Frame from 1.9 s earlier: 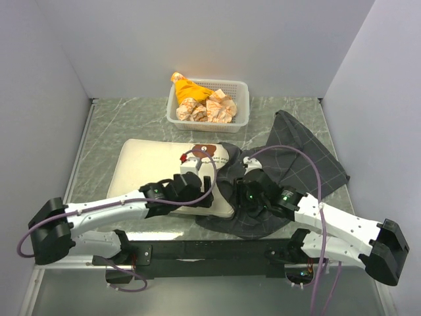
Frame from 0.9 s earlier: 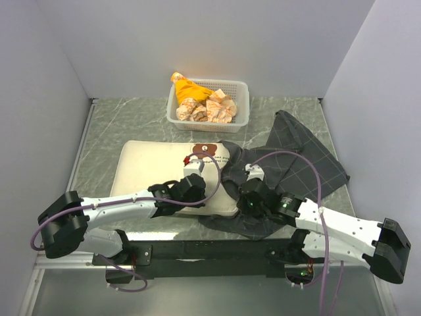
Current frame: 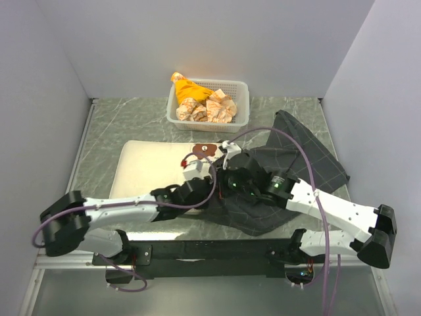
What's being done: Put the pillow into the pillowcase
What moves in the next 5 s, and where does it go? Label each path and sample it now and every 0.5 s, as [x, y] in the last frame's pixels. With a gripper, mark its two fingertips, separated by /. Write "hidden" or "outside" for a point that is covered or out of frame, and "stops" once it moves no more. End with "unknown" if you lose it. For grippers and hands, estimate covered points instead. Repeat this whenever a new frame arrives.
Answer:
cream pillow: [172, 176] [171, 177] [172, 177] [180, 177] [200, 192] [197, 188] [190, 186] [189, 178] [193, 176] stops
dark grey checked pillowcase: [277, 176] [274, 178] [274, 178] [275, 178] [278, 180] [273, 182] [266, 184] [267, 167] [269, 164] [269, 164] [270, 168]
robot's left gripper: [210, 198]/[221, 196] [150, 180]/[167, 166] [117, 175]/[134, 159] [139, 170]/[139, 170] [165, 187]/[165, 187] [156, 174]/[156, 174] [144, 172]/[144, 172] [147, 179]/[147, 179] [138, 188]/[149, 174] [142, 192]/[151, 180] [151, 183]/[151, 183]
robot's right gripper: [211, 188]/[211, 188] [211, 203]/[212, 202] [218, 143]/[237, 142] [227, 157]/[229, 157] [214, 152]/[214, 152] [203, 152]/[224, 146] [239, 193]/[256, 193] [226, 153]/[238, 154] [224, 200]/[243, 197] [219, 219]/[238, 215] [210, 206]/[210, 206]

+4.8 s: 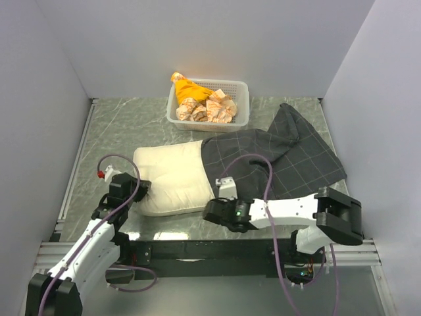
cream pillow: [194, 176] [197, 181] [203, 178] [206, 171] [207, 168] [209, 169] [210, 171] [210, 171] [207, 187] [205, 196] [209, 191]
dark grey checked pillowcase: [269, 163] [273, 180] [276, 179] [277, 171] [277, 170] [274, 168] [270, 163] [270, 163] [267, 189] [264, 203] [264, 195]
robot's left gripper: [149, 184]/[149, 184] [156, 178]/[156, 178] [161, 167]/[173, 158] [135, 151]/[155, 139] [147, 171]/[161, 160] [161, 158]/[162, 157] [158, 167]/[160, 165] [159, 167]/[161, 165] [163, 168]/[165, 167] [146, 173]/[164, 159] [145, 209]/[161, 193]
robot's right gripper: [227, 214]/[227, 214] [199, 179]/[199, 179] [221, 138]/[221, 138] [212, 134]/[212, 134] [210, 132]/[210, 132] [205, 127]/[225, 125] [230, 160]/[252, 157] [238, 184]/[250, 182] [200, 202]/[200, 202] [220, 189]/[220, 189] [216, 183]/[216, 183]

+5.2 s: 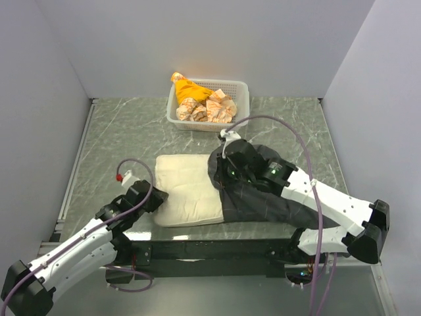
cream pillow: [211, 188] [201, 158] [197, 152] [202, 153] [212, 159] [210, 176] [205, 178] [201, 179] [206, 179] [216, 197] [216, 197]
dark grey checked pillowcase: [264, 190] [253, 154] [252, 172] [249, 190] [254, 198] [251, 196] [247, 192] [248, 189] [255, 169] [253, 179] [253, 179]
robot's left gripper: [164, 197]/[167, 194] [159, 158]/[159, 158] [151, 136]/[151, 136] [169, 130]/[169, 130] [182, 141]/[182, 141] [169, 160]/[169, 160] [163, 165]/[163, 165] [161, 169]/[163, 168] [154, 160]/[173, 153] [146, 174]/[164, 163] [159, 206]/[173, 194]
robot's right gripper: [214, 178]/[214, 178] [180, 165]/[180, 165] [192, 154]/[192, 154] [193, 172]/[207, 165] [200, 169]/[223, 159] [220, 186]/[243, 179] [218, 220]/[240, 210] [225, 187]/[225, 187] [228, 137]/[228, 137] [219, 139]/[236, 139] [213, 183]/[233, 177]

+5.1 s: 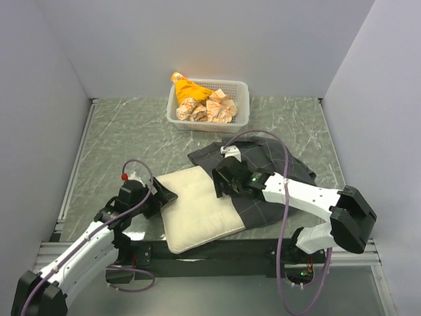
cream pillow: [216, 197] [212, 188] [209, 181] [209, 182] [208, 180] [196, 189] [199, 196] [202, 184] [205, 169] [214, 174] [216, 178]
dark grey checked pillowcase: [253, 179] [245, 171] [237, 166] [236, 167] [237, 167] [245, 192] [254, 199] [260, 185] [264, 171] stops
robot's left gripper: [163, 208]/[176, 196] [170, 190]/[170, 190] [165, 182]/[165, 182] [164, 183]/[164, 183] [164, 183]/[164, 183] [158, 163]/[159, 163] [157, 170]/[157, 169] [156, 180]/[170, 167] [126, 153]/[132, 138] [149, 187]/[153, 179] [159, 197]/[166, 181]
robot's right gripper: [219, 189]/[238, 184] [184, 170]/[184, 170] [204, 182]/[222, 176] [233, 217]/[252, 214] [230, 214]/[241, 214] [180, 210]/[180, 210] [168, 197]/[168, 197] [187, 189]/[187, 189] [226, 132]/[226, 132] [223, 129]/[223, 129] [215, 134]/[215, 134]

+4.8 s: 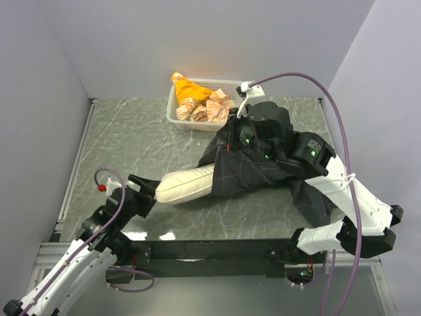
cream pillow: [214, 176] [218, 183] [222, 190] [222, 191] [222, 185] [209, 159] [215, 180] [228, 173] [218, 163] [216, 161] [209, 151]
dark grey checked pillowcase: [265, 169] [265, 180] [265, 195] [263, 196] [252, 196] [235, 178] [242, 171] [247, 160] [242, 150] [241, 146] [235, 140]
robot's left gripper: [155, 200]/[162, 183] [168, 187]/[173, 172] [179, 171]/[179, 170] [180, 172]/[180, 172] [181, 164]/[181, 164] [171, 102]/[185, 98] [122, 121]/[133, 107] [153, 183]/[161, 173] [167, 185]/[174, 176] [184, 182]/[190, 175] [184, 153]/[184, 153]
robot's right gripper: [218, 133]/[218, 133] [207, 157]/[207, 157] [203, 193]/[220, 186] [201, 188]/[221, 182] [205, 165]/[205, 165] [210, 112]/[210, 112] [236, 109]/[236, 109] [235, 101]/[235, 101] [230, 98]/[230, 98] [229, 98]/[229, 98] [237, 91]/[237, 91]

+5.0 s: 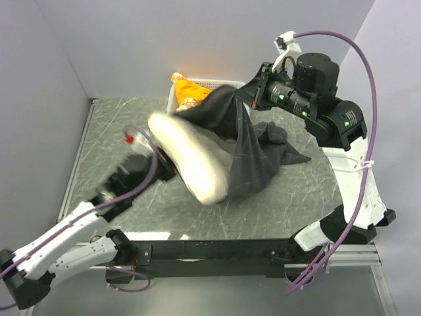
cream pillow: [210, 153] [186, 114] [199, 91] [222, 86] [217, 90] [204, 93] hidden hidden hidden hidden hidden
dark grey checked pillowcase: [240, 140] [155, 133] [190, 93] [219, 90] [216, 90] [212, 88] [218, 105] [211, 131] [204, 157] [202, 166] [202, 166]
robot's left gripper: [188, 160]/[188, 160] [155, 55]/[155, 55] [144, 60]/[144, 60] [160, 49]/[160, 49] [94, 23]/[94, 23] [102, 29]/[102, 29] [205, 47]/[205, 47] [158, 69]/[158, 69] [131, 131]/[132, 130] [102, 169]/[105, 160] [145, 186]/[158, 173]
robot's right gripper: [236, 92]/[236, 92] [253, 65]/[253, 65] [273, 41]/[273, 41] [272, 32]/[272, 32] [245, 60]/[245, 60] [281, 42]/[281, 42] [343, 21]/[343, 21] [339, 6]/[339, 6] [208, 106]/[208, 106] [182, 109]/[199, 110] [250, 177]/[269, 186]

